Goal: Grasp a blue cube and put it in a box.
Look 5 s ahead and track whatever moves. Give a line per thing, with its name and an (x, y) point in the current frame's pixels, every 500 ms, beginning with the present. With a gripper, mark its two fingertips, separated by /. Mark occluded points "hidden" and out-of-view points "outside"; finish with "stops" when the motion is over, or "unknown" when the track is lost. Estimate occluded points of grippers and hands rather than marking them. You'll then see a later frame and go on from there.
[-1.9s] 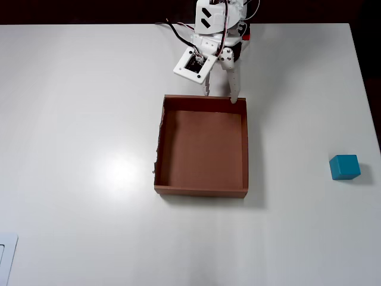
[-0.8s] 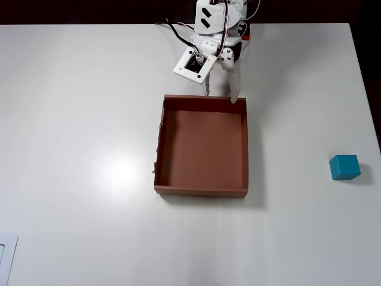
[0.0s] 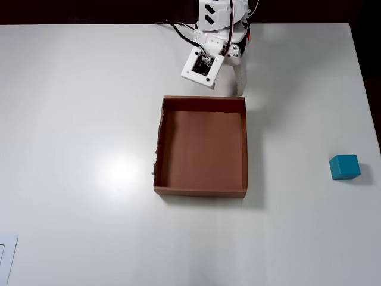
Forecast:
gripper: (221, 90)/(227, 94) (261, 83)/(273, 85) (314, 96)/(328, 97) (344, 125)/(358, 126) (343, 145)/(364, 149) (335, 154)/(355, 161) (327, 162)/(345, 169) (329, 166)/(341, 171) (333, 163)/(338, 164) (334, 162)/(336, 163) (343, 162)/(346, 163)

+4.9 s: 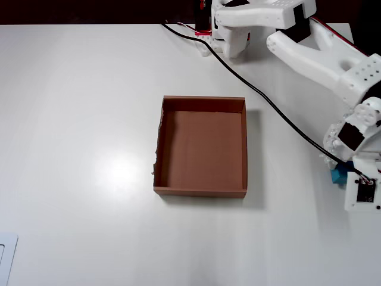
blue cube: (344, 171) hidden (252, 133) (233, 129) (215, 129) (209, 132) (209, 137) (209, 140) stops
gripper: (339, 164)/(341, 165) (330, 154)/(333, 155) (269, 134)/(271, 135) (224, 121)/(226, 123) (211, 121)/(212, 123) (209, 127)/(210, 129) (208, 135)/(209, 137) (210, 136)/(211, 138) (208, 134)/(215, 147) (204, 119)/(212, 131) (195, 88)/(206, 96)

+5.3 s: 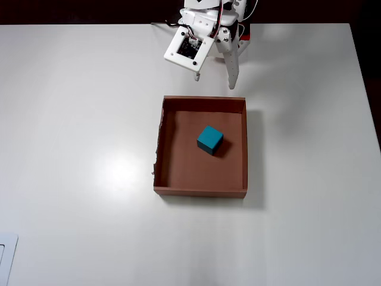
gripper: (202, 83)/(212, 90) (202, 90)/(211, 96) (202, 98)/(209, 102) (206, 93)/(212, 97) (211, 93)/(217, 96) (213, 91)/(221, 95) stops

